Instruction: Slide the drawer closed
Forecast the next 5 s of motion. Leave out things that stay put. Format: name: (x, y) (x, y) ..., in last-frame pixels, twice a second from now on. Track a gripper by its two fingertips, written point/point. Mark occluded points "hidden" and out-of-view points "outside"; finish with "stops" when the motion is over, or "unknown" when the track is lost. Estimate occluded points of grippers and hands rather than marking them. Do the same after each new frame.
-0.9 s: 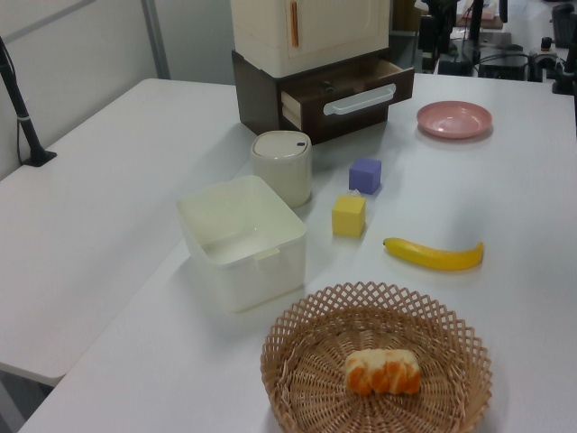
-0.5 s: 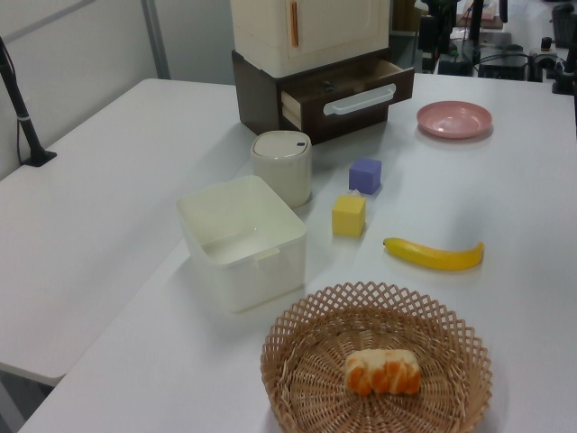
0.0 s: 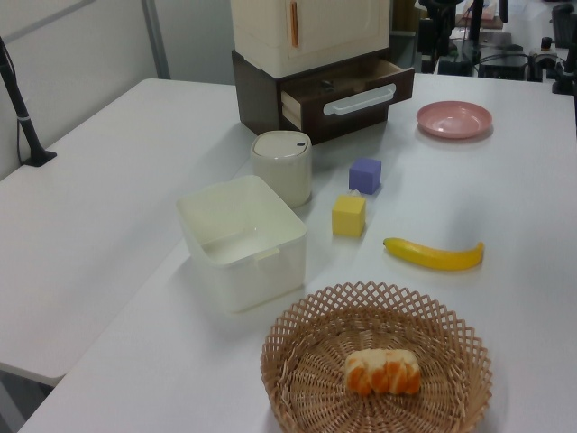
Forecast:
gripper: (442, 56)/(428, 72) (441, 57)/(427, 73) (435, 57)/(421, 72) (427, 73)/(425, 76) (424, 81)/(424, 81) (413, 96)/(413, 97) (392, 113)/(392, 113) (377, 121)/(377, 122) (369, 128)/(368, 128) (366, 121)/(366, 121) (357, 109)/(356, 109)

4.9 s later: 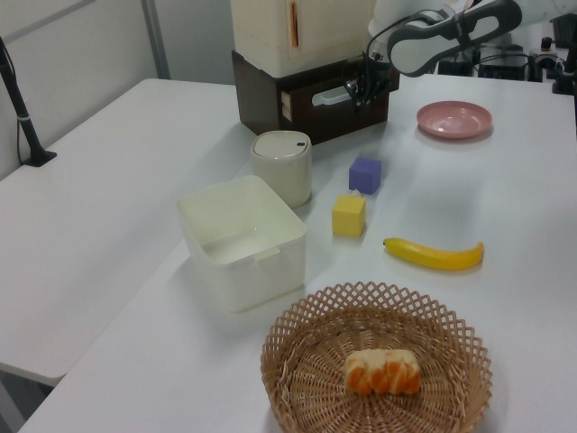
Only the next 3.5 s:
gripper: (359, 110)/(358, 110) (345, 101)/(344, 102) (344, 101)/(343, 101) (343, 97)/(342, 98) (347, 90)/(346, 90) (369, 110)/(369, 110) (400, 94)/(396, 98) (421, 70)/(406, 88)

